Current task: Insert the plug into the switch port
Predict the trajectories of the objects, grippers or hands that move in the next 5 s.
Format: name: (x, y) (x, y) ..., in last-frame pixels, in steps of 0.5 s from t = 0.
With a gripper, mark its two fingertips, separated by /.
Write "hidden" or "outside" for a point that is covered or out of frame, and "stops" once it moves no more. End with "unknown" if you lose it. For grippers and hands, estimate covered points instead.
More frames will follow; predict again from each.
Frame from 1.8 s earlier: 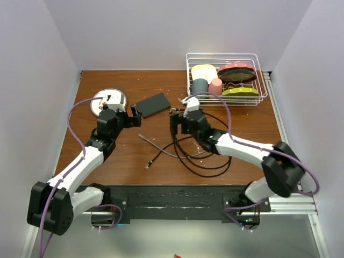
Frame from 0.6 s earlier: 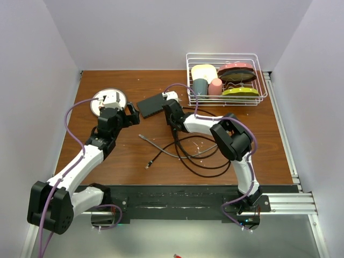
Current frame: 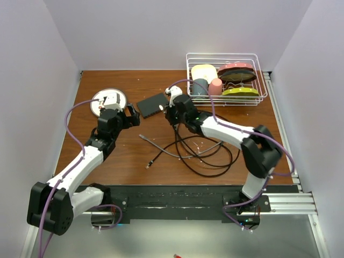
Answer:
robot's left gripper: (121, 115)/(138, 113) (131, 113)/(145, 116) (146, 115)/(156, 121) (153, 118)/(158, 122) (157, 118)/(157, 119) (159, 122)/(159, 123) (158, 125)/(158, 125) (159, 126)/(159, 126) (159, 127)/(159, 127) (159, 127)/(159, 128) (158, 125)/(159, 130)
robot's right gripper: (167, 116)/(167, 116) (166, 125)/(166, 125) (163, 128)/(163, 128) (163, 128)/(163, 128) (163, 129)/(163, 129) (161, 132)/(166, 124) (162, 129)/(163, 121) (161, 132)/(161, 126) (159, 134)/(159, 130) (159, 135)/(159, 134) (159, 134)/(159, 134)

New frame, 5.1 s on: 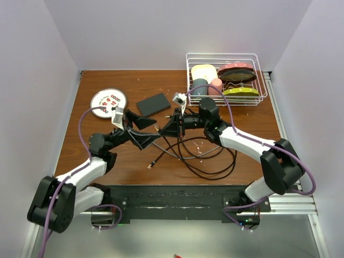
black network switch: (153, 105) (153, 105) (153, 105) (153, 105) (151, 108) (147, 119) (142, 130) stops
black ethernet cable: (202, 148) (204, 147) (207, 147) (208, 147) (209, 147) (208, 147) (206, 149) (202, 149) (199, 150) stops
robot's left gripper: (156, 120)/(160, 134) (133, 99)/(149, 103) (135, 90)/(152, 91) (150, 88)/(164, 91) (153, 95)/(166, 97) (146, 107)/(160, 108) (138, 117)/(154, 117) (125, 117)/(141, 115) (126, 127)/(141, 125) (129, 132)/(142, 131) (129, 131)/(142, 130)
robot's right gripper: (159, 134)/(159, 133) (170, 123)/(171, 122) (186, 117)/(187, 117) (187, 118)/(188, 117) (184, 120)/(186, 120) (181, 123)/(182, 122) (170, 136)/(171, 135) (162, 139)/(163, 138) (158, 144)/(159, 143) (155, 151)/(156, 150) (156, 151)/(157, 150)

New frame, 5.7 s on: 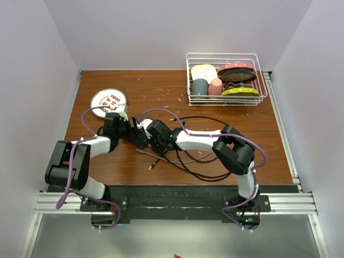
robot's left gripper: (131, 131)/(143, 130) (132, 131)/(143, 130) (131, 130)/(143, 129) (130, 130)/(142, 129) (131, 120)/(144, 119) (133, 123)/(145, 123) (134, 123)/(143, 123) stops

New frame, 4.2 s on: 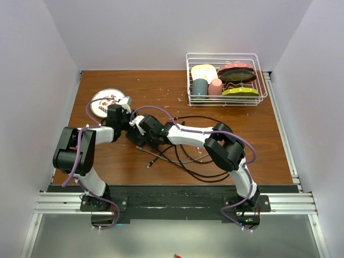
robot's left gripper: (135, 124)/(144, 123) (136, 124)/(144, 124) (137, 124)/(143, 124) (137, 124)/(143, 124) (137, 124)/(143, 124) (135, 124)/(142, 123) (128, 123)/(143, 122) (123, 108)/(139, 108) (126, 112)/(142, 113) (128, 113)/(143, 115) (128, 114)/(143, 115)
robot's right gripper: (151, 145)/(152, 144) (151, 145)/(152, 144) (150, 145)/(151, 144) (150, 145)/(151, 144) (150, 144)/(150, 143) (149, 144)/(150, 143) (144, 146)/(152, 139) (144, 134)/(159, 123) (165, 129)/(180, 124) (170, 136)/(178, 133) (173, 135)/(174, 135)

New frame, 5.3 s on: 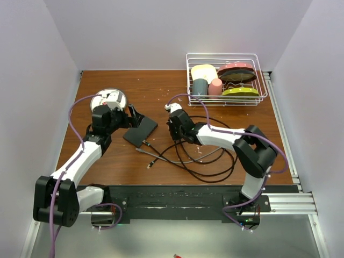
black ethernet cable: (195, 150) (194, 150) (193, 149) (191, 148) (190, 148) (188, 145) (183, 138) (182, 135) stops
black ethernet cable: (191, 152) (191, 152) (190, 152) (190, 150) (190, 149) (187, 145) (183, 139) stops
gray ethernet cable: (178, 156) (178, 156) (178, 156) (178, 155) (178, 155) (177, 152) (176, 147) stops
robot's left gripper: (128, 114)/(143, 115) (139, 113)/(150, 118) (150, 118)/(155, 126) (155, 123)/(158, 129) (158, 127)/(158, 127) (154, 120)/(154, 120) (147, 114)/(147, 114) (147, 114)/(148, 114) stops
robot's right gripper: (172, 133)/(172, 133) (159, 136)/(159, 136) (160, 135)/(160, 134) (159, 135)/(159, 135) (159, 134)/(159, 134) (160, 126)/(170, 113) (153, 129)/(166, 116) (151, 127)/(158, 120) (150, 126)/(155, 120) (150, 124)/(152, 122) (151, 124)/(151, 123)

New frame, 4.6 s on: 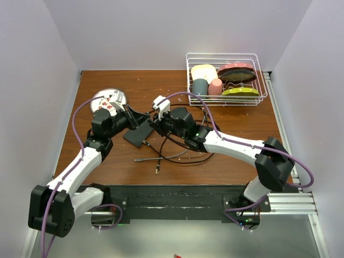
robot's left gripper: (149, 115)/(149, 115) (143, 115)/(153, 115) (132, 112)/(146, 111) (127, 121)/(142, 118) (127, 126)/(140, 123) (130, 125)/(142, 123) stops
robot's right gripper: (151, 123)/(152, 123) (152, 123)/(152, 123) (154, 127)/(155, 126) (152, 136)/(153, 135) (153, 140)/(153, 140) (153, 142)/(153, 142) (156, 142)/(156, 142) stops

